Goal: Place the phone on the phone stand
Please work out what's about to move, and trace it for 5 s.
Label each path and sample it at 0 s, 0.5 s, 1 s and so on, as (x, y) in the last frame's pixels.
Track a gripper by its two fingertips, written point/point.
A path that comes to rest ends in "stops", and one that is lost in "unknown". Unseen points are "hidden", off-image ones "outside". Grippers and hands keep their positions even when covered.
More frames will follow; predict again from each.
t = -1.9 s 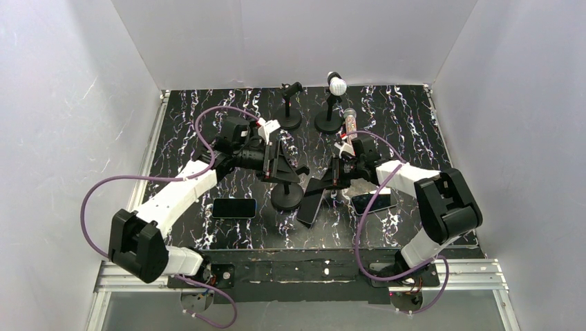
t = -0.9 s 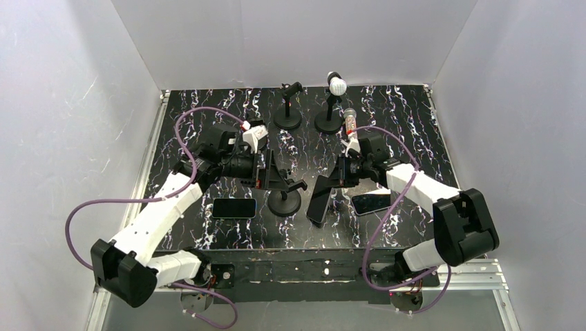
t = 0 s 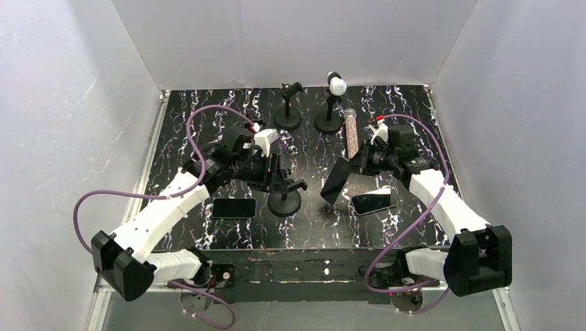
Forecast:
black smartphone: (336, 180) (335, 181) (335, 181) (335, 181) (336, 180) (340, 172) (343, 159) (332, 157) stops
robot's left gripper: (280, 188)/(287, 190) (282, 192)/(288, 193) (278, 192)/(282, 193) (278, 189)/(282, 192) (278, 181)/(287, 191) (270, 167)/(288, 180) (270, 175)/(286, 183) (273, 184)/(285, 189) (274, 185)/(281, 189) (272, 184)/(276, 186) (265, 180)/(275, 185)
robot's right gripper: (344, 168)/(345, 169) (343, 168)/(344, 169) (343, 168)/(344, 169) (343, 168)/(344, 168) (343, 168)/(344, 168) (348, 159)/(350, 159) (354, 147)/(355, 146) (341, 147)/(342, 145) stops

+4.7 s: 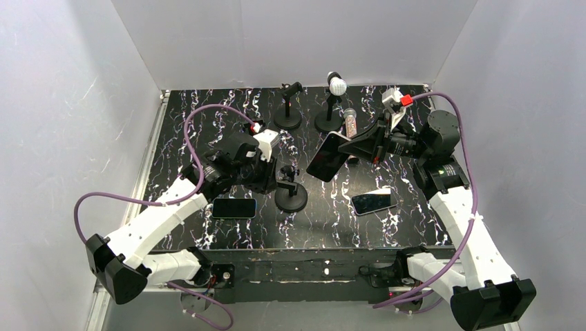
black smartphone: (329, 157) (328, 158) (326, 160) (324, 162) (316, 170) (303, 179) (289, 187) (279, 190) stops
robot's right gripper: (339, 146)/(340, 144) (339, 146)/(339, 144) (335, 148)/(335, 147) (334, 149)/(335, 148) (322, 158)/(322, 156) (305, 176)/(304, 174) (287, 185)/(286, 183) stops

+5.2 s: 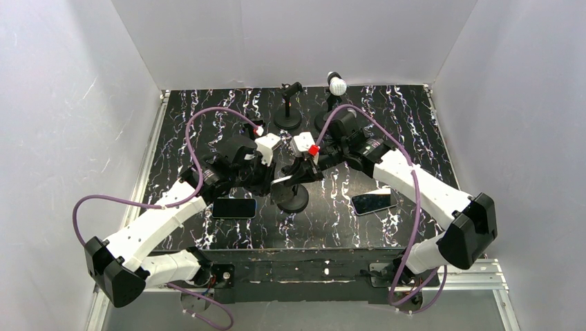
black smartphone: (282, 190) (282, 187) (281, 183) (281, 179) (281, 179) (281, 176) (284, 169) (287, 162) stops
black round-base phone stand: (292, 191) (292, 190) (292, 190) (292, 189) (292, 189) (289, 186) (291, 180) (296, 173) stops
robot's left gripper: (273, 186)/(275, 187) (271, 184)/(273, 185) (267, 180)/(269, 181) (265, 177)/(266, 178) (264, 177)/(266, 177) (263, 177)/(264, 178) (262, 177)/(264, 177) (256, 180)/(256, 180) (256, 182)/(256, 182) (256, 180)/(269, 184) (252, 175)/(276, 181)
robot's right gripper: (285, 183)/(284, 180) (285, 179)/(285, 176) (284, 175)/(284, 173) (284, 171)/(285, 168) (284, 171)/(285, 168) (286, 168)/(287, 166) (287, 166)/(288, 164) (290, 159)/(291, 157) (291, 156)/(292, 154) (289, 158)/(292, 154) (288, 173)/(297, 152)

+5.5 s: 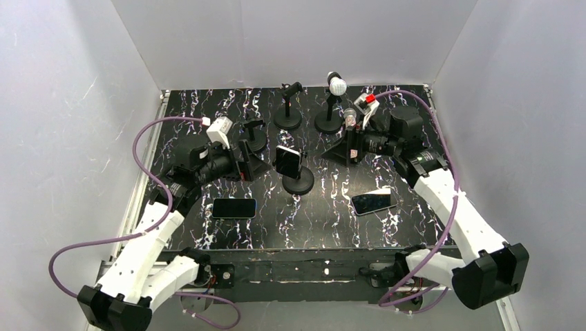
black smartphone: (287, 162) (287, 162) (287, 162) (287, 162) (286, 162) (282, 162) (273, 163) (266, 164) (258, 166) (246, 169) (231, 172)
black round-base phone stand: (297, 173) (297, 173) (297, 173) (297, 173) (295, 173) (290, 173) (281, 173) (274, 173) (266, 175) (254, 178) (241, 180)
robot's left gripper: (249, 164)/(269, 165) (242, 160)/(259, 160) (231, 156)/(253, 160) (229, 164)/(251, 170) (228, 165)/(250, 172) (232, 163)/(253, 172) (231, 162)/(252, 172) (222, 159)/(245, 169) (214, 149)/(239, 160) stops
robot's right gripper: (322, 154)/(333, 143) (323, 158)/(337, 160) (320, 177)/(332, 183) (311, 179)/(322, 183) (306, 182)/(314, 186) (300, 180)/(307, 183) (291, 180)/(298, 183) (285, 180)/(292, 182) (276, 180)/(284, 183) (266, 182)/(273, 184) (252, 183)/(258, 186)

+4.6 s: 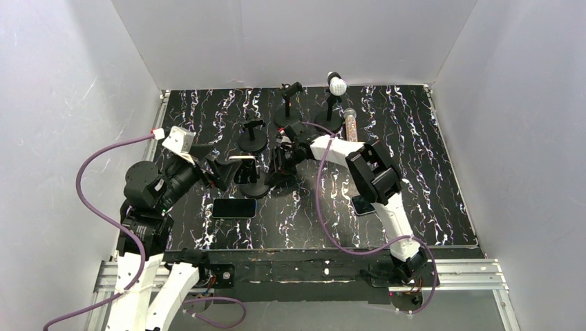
black smartphone: (243, 169) (227, 173) (210, 176) (207, 177) stops
black round-base phone stand: (252, 178) (238, 180) (223, 183) stops
black round-base phone stand: (253, 136) (253, 136) (253, 136) (253, 136) (253, 136) (253, 136) (253, 136) (253, 136) (253, 136) (259, 139) (276, 155)
robot's left gripper: (214, 145)/(240, 158) (214, 145)/(239, 158) (214, 147)/(239, 159) (214, 147)/(239, 159) (225, 143)/(248, 153) (231, 130)/(253, 130) (229, 122)/(252, 116) (234, 125)/(251, 122) (241, 132)/(249, 131) (244, 132)/(247, 132) (252, 134)/(254, 134)
robot's right gripper: (265, 181)/(272, 184) (251, 183)/(258, 186) (237, 186)/(244, 190) (236, 188)/(245, 192) (252, 183)/(263, 185) (281, 179)/(292, 181) (292, 176)/(304, 178) (297, 177)/(309, 178) stops

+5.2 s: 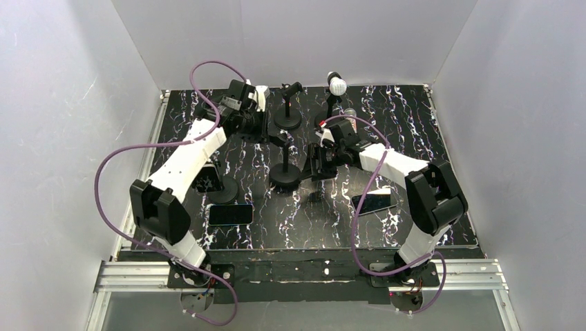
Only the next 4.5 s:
black round-base phone stand: (284, 165) (287, 171) (289, 178) (289, 178) (289, 175) (289, 175) (288, 178) (290, 186) (295, 193) (297, 196)
robot's left gripper: (266, 142)/(268, 142) (273, 161)/(275, 161) (276, 163)/(287, 164) (270, 158)/(288, 160) (259, 146)/(277, 147) (271, 145)/(286, 147) (268, 153)/(283, 155) (277, 165)/(292, 166) (280, 175)/(296, 175) (279, 181)/(296, 181)
robot's right gripper: (300, 178)/(312, 179) (304, 182)/(316, 183) (305, 183)/(318, 185) (306, 186)/(318, 187) (305, 187)/(318, 188) (305, 192)/(317, 193) (304, 193)/(317, 194) (304, 193)/(317, 195) (304, 196)/(316, 197) (308, 217)/(315, 217)

